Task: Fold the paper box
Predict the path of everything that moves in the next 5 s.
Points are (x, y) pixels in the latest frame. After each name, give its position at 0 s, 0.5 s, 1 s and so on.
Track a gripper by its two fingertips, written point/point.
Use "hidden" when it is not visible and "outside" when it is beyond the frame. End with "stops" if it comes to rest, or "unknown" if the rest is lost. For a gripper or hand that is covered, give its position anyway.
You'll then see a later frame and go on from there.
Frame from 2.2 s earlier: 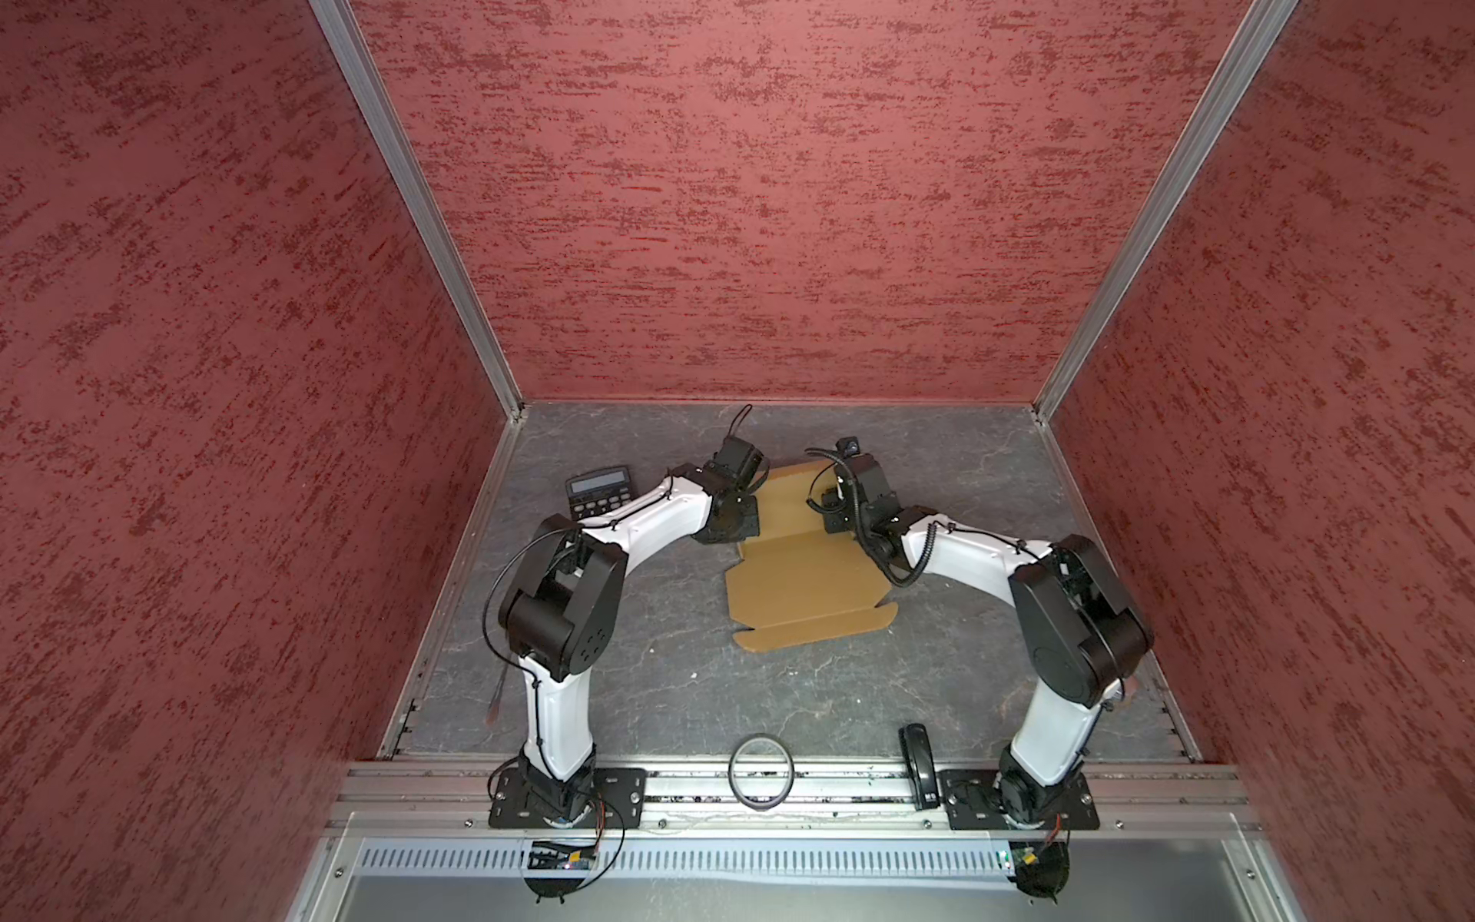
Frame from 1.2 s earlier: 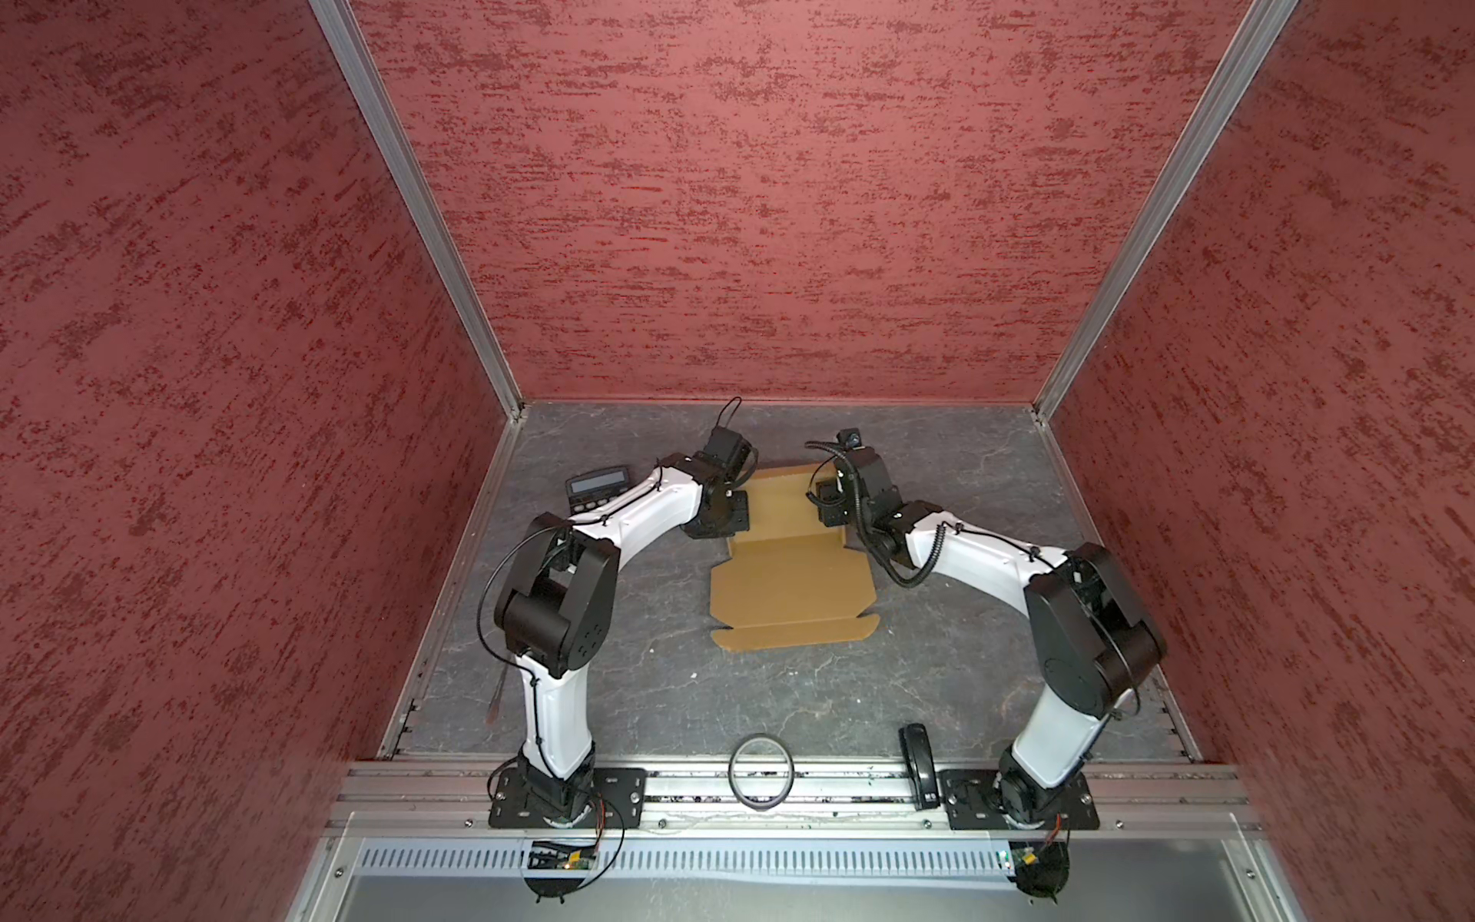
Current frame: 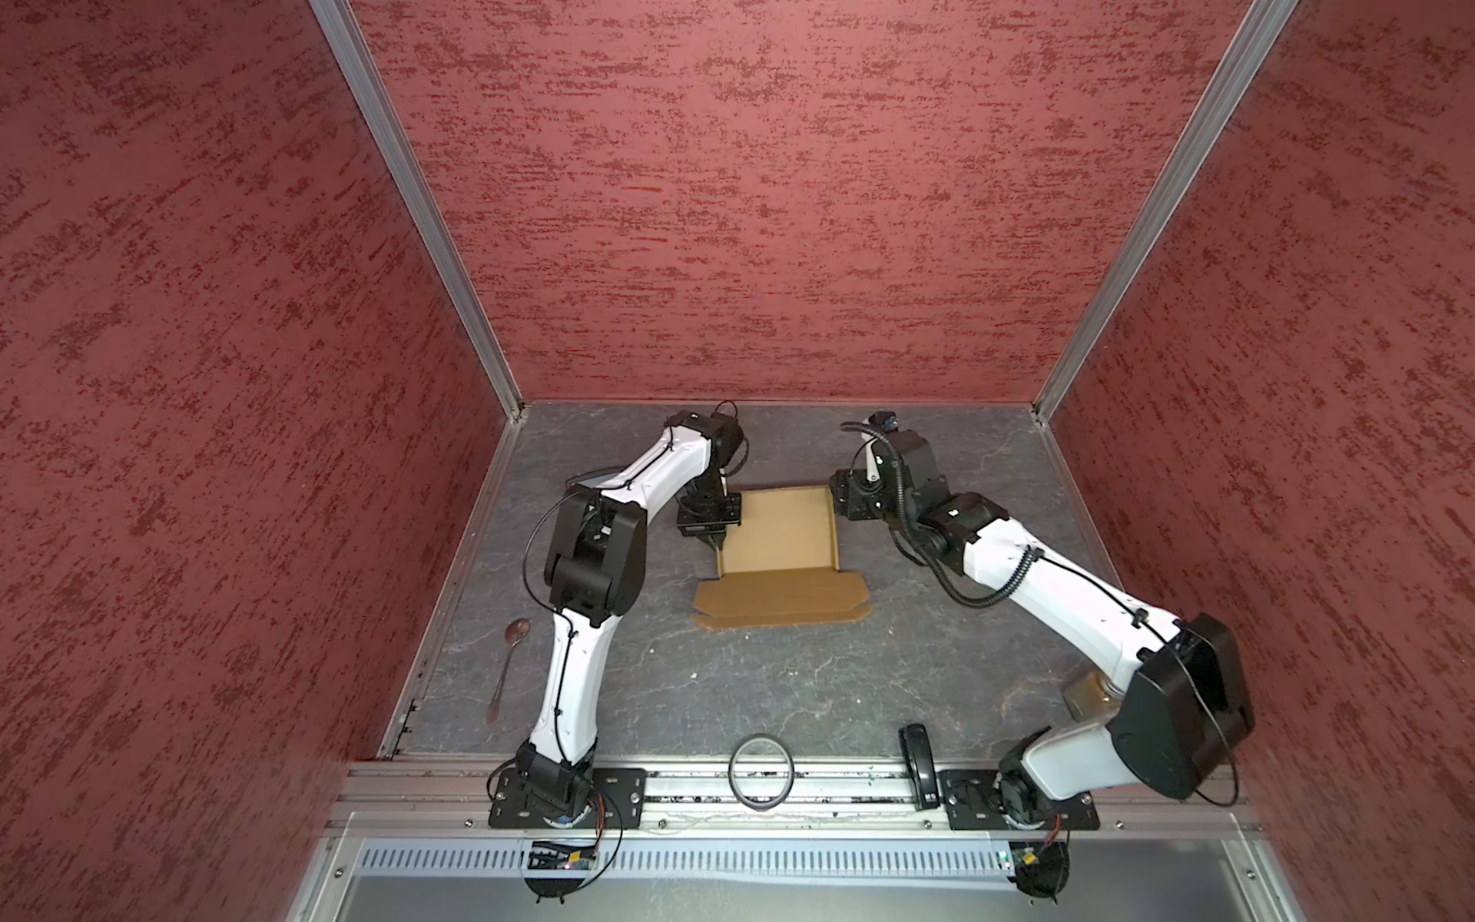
brown cardboard box: (779, 558) (778, 560) (776, 554) (774, 551) (774, 551) (774, 551) (774, 551) (774, 551) (777, 550) (787, 543) (802, 535)
robot's left gripper: (719, 548)/(720, 548) (714, 566)/(715, 566) (709, 562)/(722, 562) (700, 534)/(728, 532) (681, 483)/(716, 476) (652, 456)/(694, 448) (650, 521)/(695, 512) (682, 597)/(724, 587) (697, 586)/(733, 574) (699, 557)/(733, 547) (709, 518)/(741, 510)
robot's right gripper: (833, 481)/(872, 480) (844, 497)/(882, 496) (840, 494)/(877, 494) (839, 493)/(875, 493) (852, 480)/(889, 481) (858, 471)/(893, 471) (857, 478)/(887, 477) (842, 487)/(864, 484) (832, 515)/(850, 511) (809, 540)/(825, 533) (800, 547)/(816, 541)

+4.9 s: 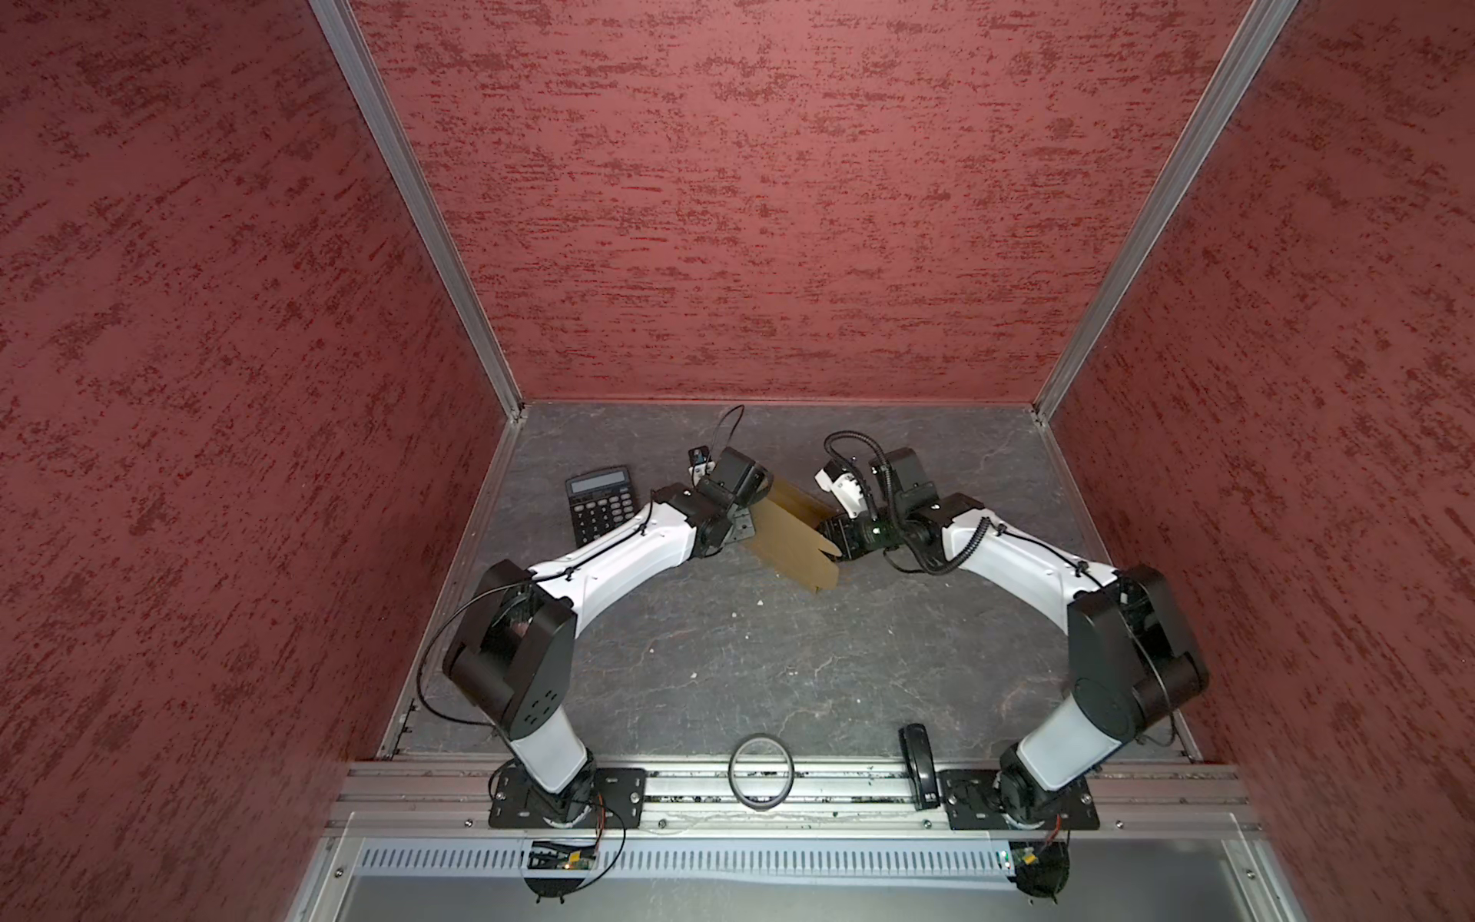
brown cardboard box: (800, 532) (811, 547) (820, 557) (817, 555) (816, 553) (816, 553) (816, 553) (816, 553) (816, 553) (809, 551) (813, 532)
robot's left gripper: (706, 525)/(738, 517) (723, 492)/(755, 485) (748, 477)/(779, 471) (780, 439)/(810, 435) (724, 442)/(766, 437) (702, 536)/(752, 533) (728, 519)/(775, 523) (769, 495)/(805, 506) (791, 504)/(803, 510) (792, 502)/(792, 503) (803, 483)/(803, 483)
robot's right gripper: (802, 546)/(818, 540) (788, 550)/(803, 544) (778, 543)/(792, 538) (780, 552)/(794, 547) (823, 515)/(841, 511) (865, 460)/(886, 461) (862, 462)/(883, 462) (871, 473)/(891, 474) (875, 477)/(895, 479) (878, 475)/(898, 477) (890, 475)/(912, 478)

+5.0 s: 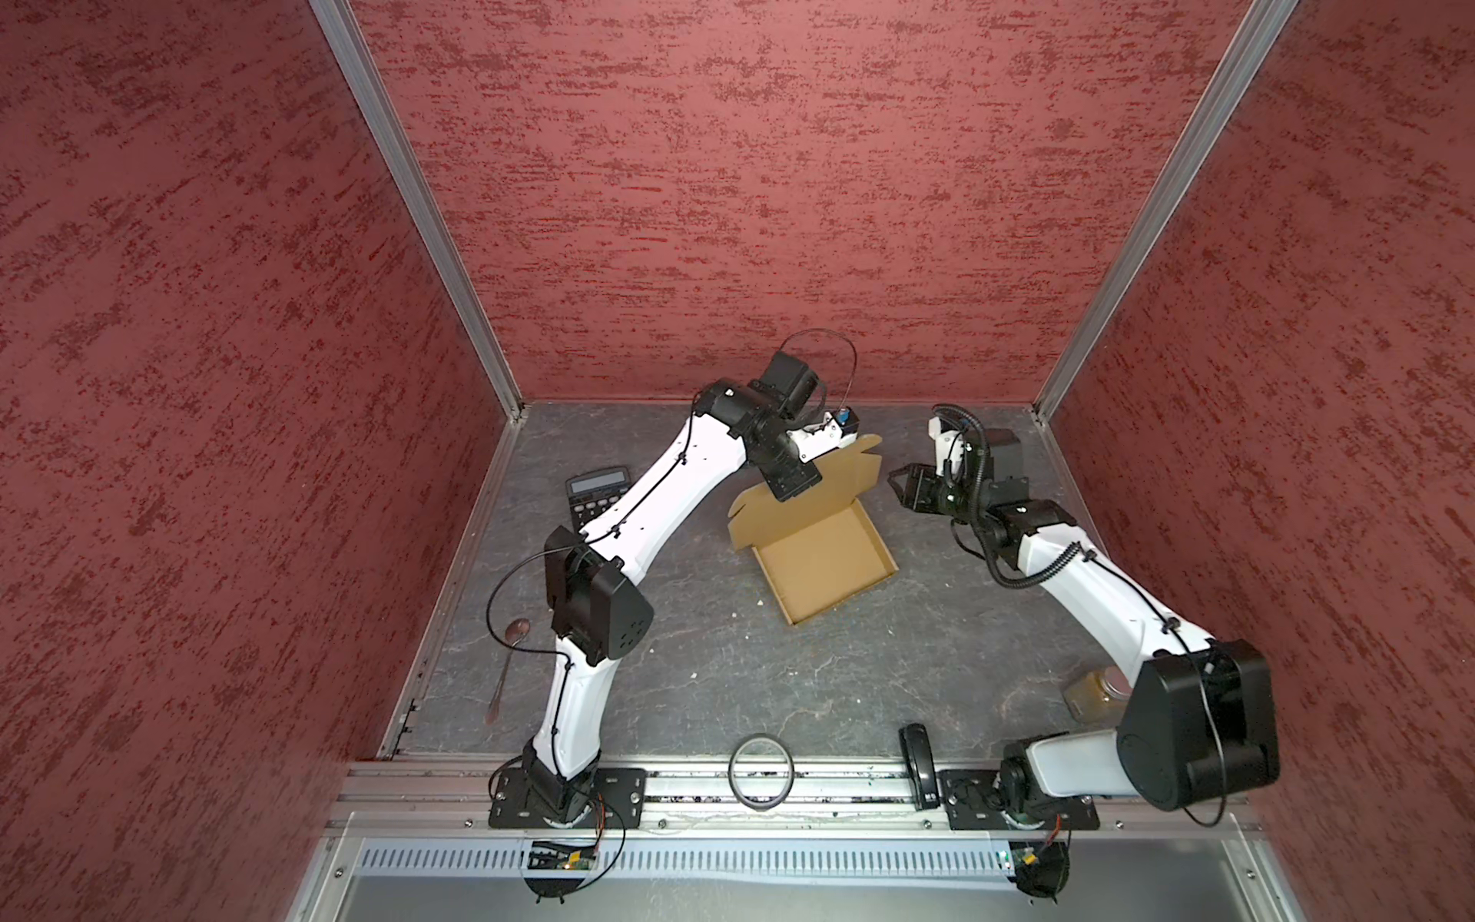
brown cardboard box: (814, 530) (813, 557) (812, 561) (814, 566) (814, 568) (814, 579) (814, 578) (814, 574) (814, 571) (816, 567) (818, 557)
robot's left gripper: (805, 482)/(805, 483) (808, 514)/(808, 514) (805, 500)/(813, 527) (798, 482)/(811, 517) (778, 458)/(802, 494) (697, 471)/(735, 492) (693, 546)/(733, 565) (719, 542)/(752, 558) (731, 536)/(750, 545) (739, 530)/(753, 537) (741, 530)/(747, 533)
robot's right gripper: (891, 476)/(913, 479) (897, 483)/(919, 487) (897, 484)/(920, 487) (898, 488)/(920, 492) (900, 487)/(927, 491) (909, 511)/(937, 515) (908, 539)/(939, 540) (888, 546)/(921, 541) (876, 536)/(908, 528) (871, 530)/(893, 524) (878, 525)/(883, 524)

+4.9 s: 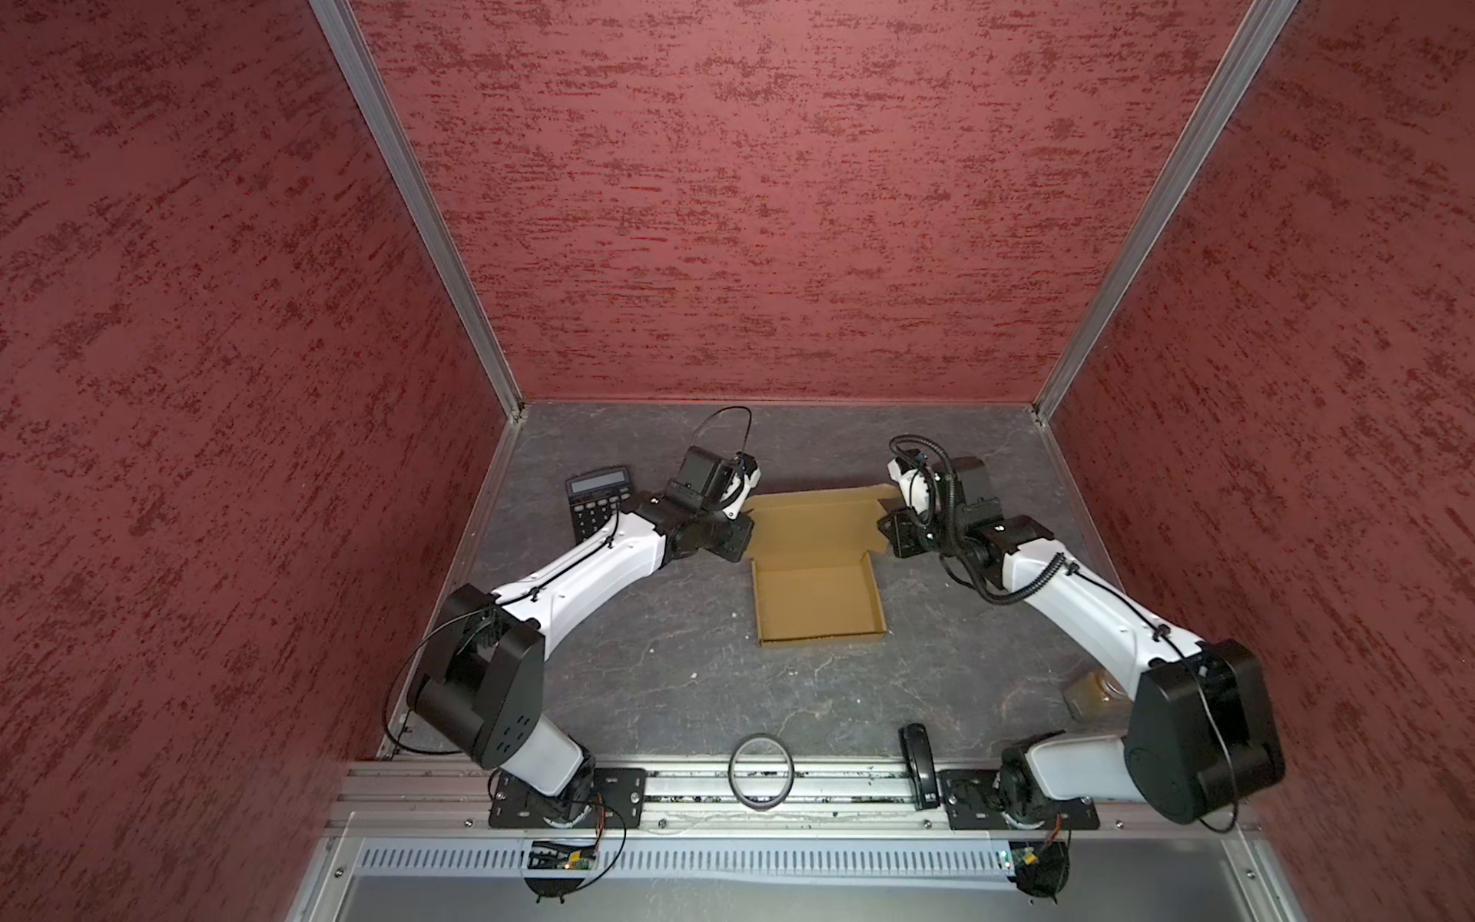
brown cardboard box: (818, 560) (816, 549) (806, 519) (799, 497) stops
robot's left gripper: (739, 530)/(749, 534) (747, 521)/(748, 522) (750, 490)/(750, 490) (743, 467)/(743, 467) (742, 470)/(742, 470) (741, 476)/(742, 476) stops
robot's right gripper: (878, 526)/(884, 524) (874, 519)/(876, 519) (868, 495)/(871, 494) (850, 471)/(856, 469) (846, 471)/(851, 470) (843, 491)/(849, 490) (840, 501)/(846, 500) (834, 501)/(848, 498) (836, 491)/(861, 485) (848, 482)/(882, 473) (857, 425)/(890, 434)

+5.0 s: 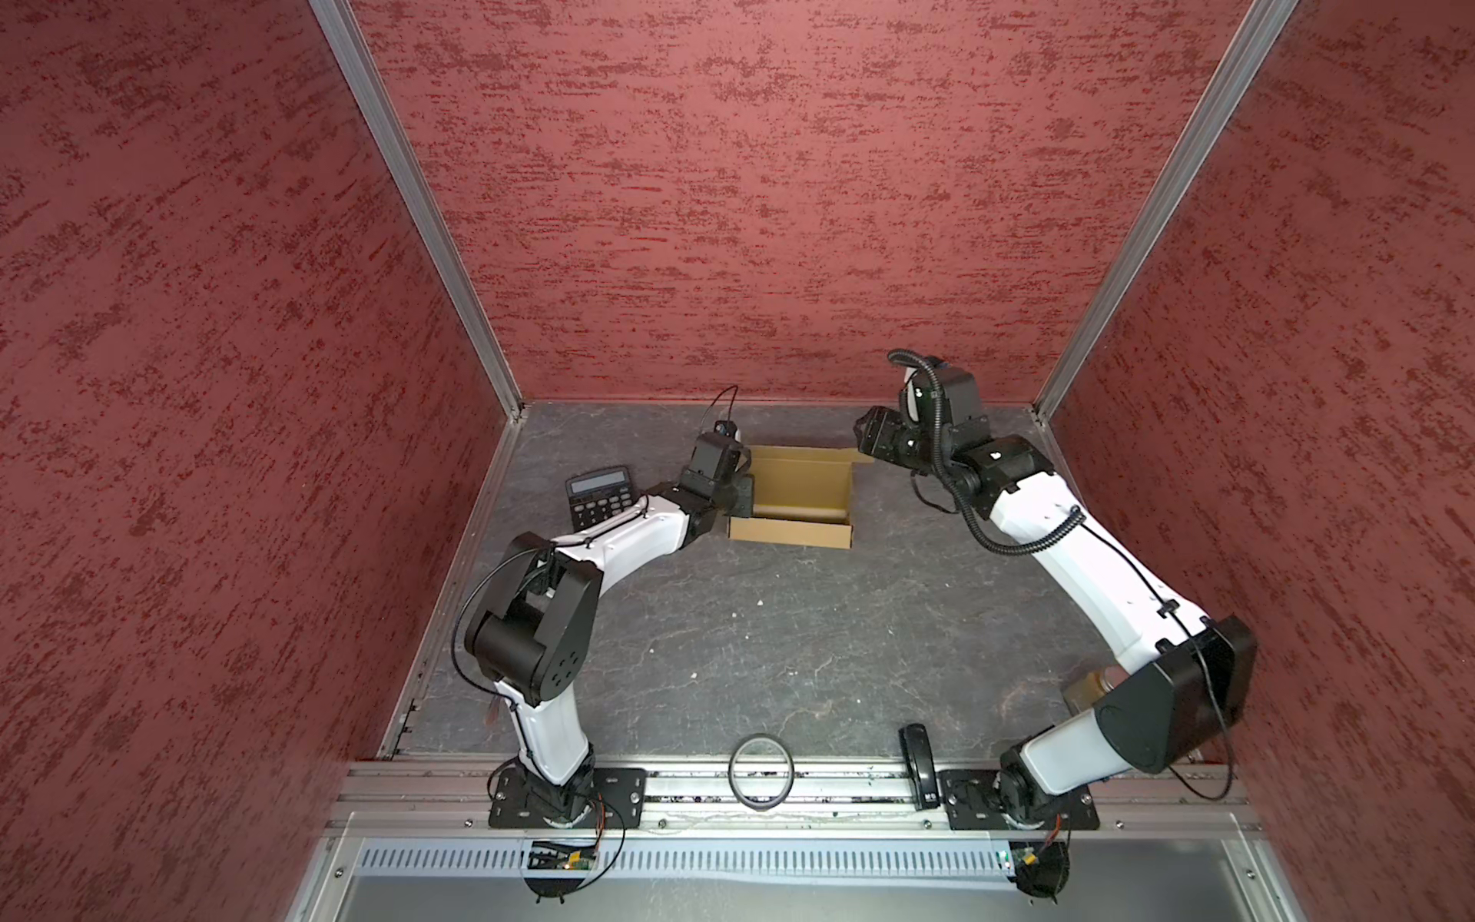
robot's right gripper: (857, 426)/(889, 437) (862, 420)/(877, 449) (830, 424)/(842, 454) (821, 437)/(828, 457) (811, 444)/(814, 455) stops

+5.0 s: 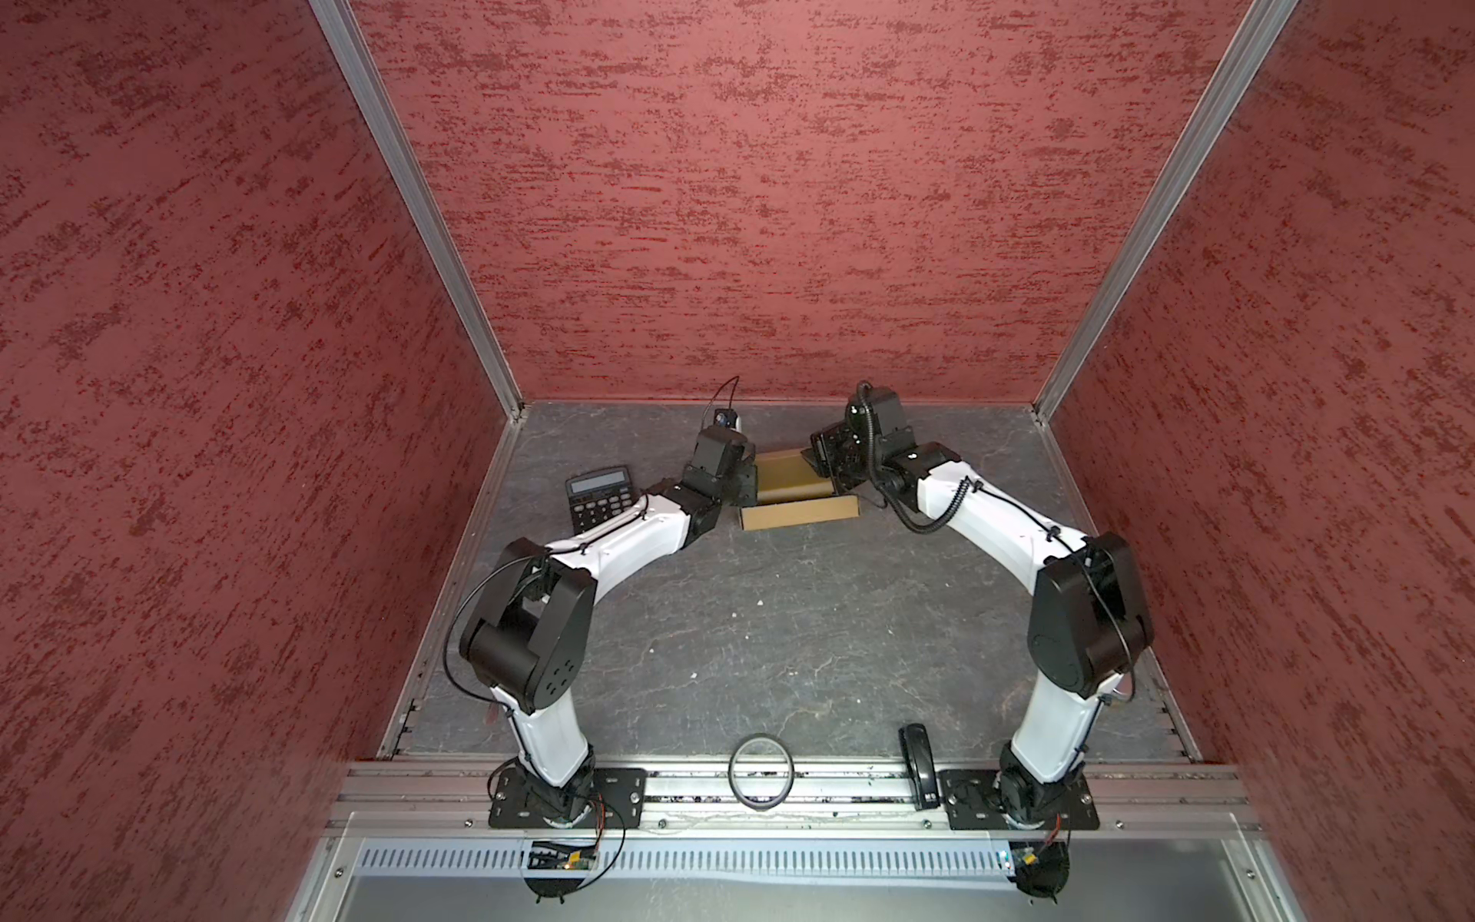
brown cardboard box: (795, 489) (794, 489) (793, 489) (788, 486) (790, 486) (793, 491) (795, 495) (790, 502) (777, 512) stops
robot's left gripper: (732, 469)/(749, 471) (719, 476)/(738, 476) (740, 524)/(763, 527) (778, 570)/(797, 575) (789, 544)/(805, 547) (785, 515)/(800, 516) (781, 512)/(796, 513) (762, 497)/(778, 497) (725, 494)/(743, 492) (716, 503)/(736, 501) (709, 508)/(734, 504)
robot's right gripper: (805, 453)/(805, 453) (805, 453)/(805, 453) (805, 453)/(805, 453) (806, 460)/(806, 460) (807, 463)/(807, 463) (809, 467)/(809, 467) (812, 478)/(812, 478) (809, 500)/(809, 500) (801, 534)/(801, 534) (801, 547)/(801, 547) (797, 553)/(798, 556)

